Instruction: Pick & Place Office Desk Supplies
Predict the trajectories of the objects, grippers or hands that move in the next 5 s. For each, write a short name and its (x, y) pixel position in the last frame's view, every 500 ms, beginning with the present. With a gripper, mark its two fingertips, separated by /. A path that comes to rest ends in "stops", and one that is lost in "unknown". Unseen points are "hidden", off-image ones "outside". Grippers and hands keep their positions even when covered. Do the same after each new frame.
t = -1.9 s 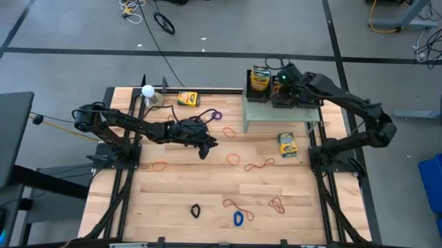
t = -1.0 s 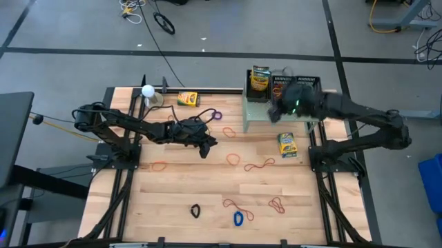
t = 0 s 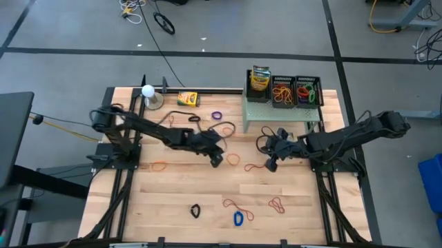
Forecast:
small orange rubber band: (233, 159) hidden hidden hidden (224, 147) (224, 147) (225, 147) hidden hidden hidden hidden
robot's left gripper: (222, 150)/(223, 152) (228, 153)/(231, 156) (224, 151)/(224, 151) (219, 147)/(219, 147) (224, 145)/(224, 145) (225, 143)/(225, 143) (225, 143)/(225, 144) (225, 144)/(226, 144) (221, 139)/(223, 142) (220, 136)/(222, 139) (221, 136)/(223, 139)
robot's right gripper: (261, 149)/(261, 149) (260, 150)/(261, 149) (255, 149)/(255, 148) (239, 153)/(241, 150) (229, 152)/(232, 149) (230, 146)/(230, 145) (231, 148)/(232, 147) (231, 142)/(234, 140) (236, 146)/(237, 146) (272, 106)/(272, 106) (283, 87)/(284, 87)

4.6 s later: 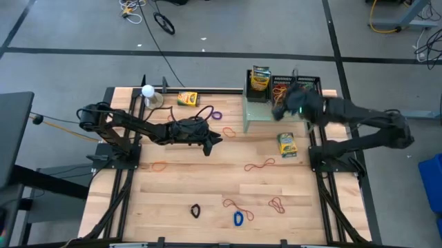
red rubber band: (171, 123) (171, 123) (171, 123) (171, 123) (171, 123) hidden hidden hidden hidden hidden (195, 125)
robot's left gripper: (221, 136)/(222, 139) (221, 136)/(223, 139) (221, 136)/(223, 139) (221, 138)/(223, 141) (221, 139)/(223, 142) (206, 127)/(209, 129) (190, 128)/(193, 132) (171, 129)/(178, 134) (169, 129)/(174, 130) (172, 127)/(172, 127) (190, 126)/(190, 126)
robot's right gripper: (280, 95)/(280, 95) (282, 88)/(283, 88) (284, 89)/(292, 87) (281, 92)/(293, 90) (282, 92)/(293, 91) (278, 103)/(284, 100) (255, 129)/(255, 129) stops

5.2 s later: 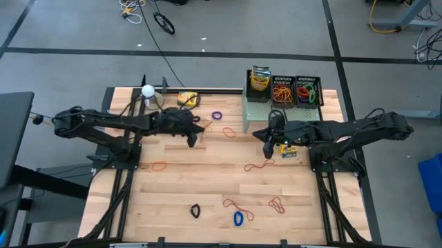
red rubber band: (204, 131) (216, 141) (226, 146) (230, 143) (239, 132) (257, 113) (275, 94) (279, 91) stops
robot's left gripper: (204, 129)/(204, 129) (219, 140)/(219, 140) (228, 145)/(228, 146) (230, 146)/(230, 147) (224, 137)/(226, 141) (223, 135)/(225, 138) (223, 135)/(225, 138) (223, 134)/(225, 136) (223, 132)/(224, 134) (221, 127)/(223, 129) (200, 112)/(203, 114)
robot's right gripper: (253, 134)/(253, 133) (236, 142)/(239, 133) (231, 145)/(232, 137) (230, 142)/(230, 141) (247, 127)/(247, 126) (285, 90)/(285, 90) (286, 88)/(286, 87) (282, 90)/(289, 88) (279, 92)/(289, 91) (280, 77)/(292, 73) (261, 113)/(262, 113)

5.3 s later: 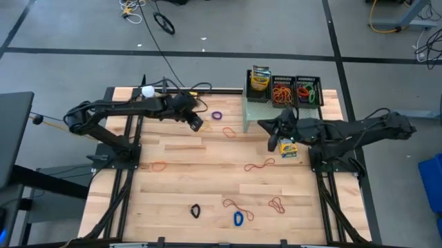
black hair tie: hidden hidden hidden hidden (232, 134) (242, 139) (244, 139) (247, 137) (251, 134) (253, 134) (282, 117)
robot's left gripper: (196, 115)/(198, 117) (191, 114)/(196, 118) (191, 117)/(193, 119) (203, 116)/(204, 116) (230, 136)/(231, 136) (239, 139)/(239, 140) (236, 138)/(237, 140) (229, 127)/(230, 130) (231, 132)/(231, 132) (217, 129)/(217, 129) (212, 125)/(212, 125)
robot's right gripper: (258, 121)/(259, 121) (262, 117)/(262, 116) (262, 116)/(262, 116) (261, 122)/(261, 121) (248, 143)/(250, 142) (241, 137)/(242, 137) (243, 136)/(243, 135) (253, 130)/(253, 130) (251, 130)/(252, 129) (250, 132)/(251, 131) (278, 118)/(278, 118)

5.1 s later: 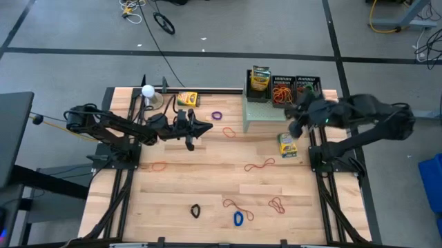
black hair tie: (289, 113) (295, 89) (298, 87) (300, 91) (302, 94) (303, 96) hidden (303, 96) stops
robot's left gripper: (213, 125)/(213, 125) (213, 126)/(213, 127) (213, 126)/(213, 127) (213, 124)/(213, 125) (213, 124)/(213, 124) (215, 119)/(215, 120) (220, 129)/(220, 130) (217, 135)/(217, 135) (206, 151)/(206, 151) stops
robot's right gripper: (286, 111)/(287, 111) (296, 86)/(297, 85) (307, 85)/(308, 85) (304, 92)/(305, 91) (303, 92)/(309, 90) (291, 88)/(292, 87) (279, 124)/(279, 124) (268, 152)/(268, 151) (262, 181)/(262, 181) (251, 211)/(252, 209) (243, 213)/(244, 208)

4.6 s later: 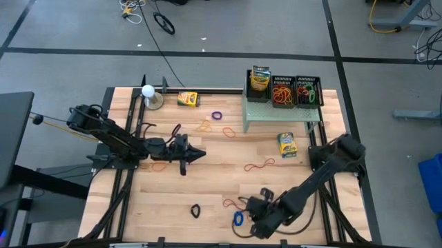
long red rubber band: (238, 209) (238, 209) (238, 209) (245, 204) (251, 199) (255, 196) (256, 196) (255, 196) (254, 196) (254, 196) hidden
robot's right gripper: (249, 215)/(251, 211) (242, 211)/(243, 208) (248, 198)/(248, 197) (262, 184)/(262, 184) (252, 185)/(252, 185) (255, 189)/(255, 189) (250, 193)/(255, 192) (251, 191)/(258, 190) (252, 191)/(258, 190) (255, 190)/(255, 190) (264, 171)/(264, 171)

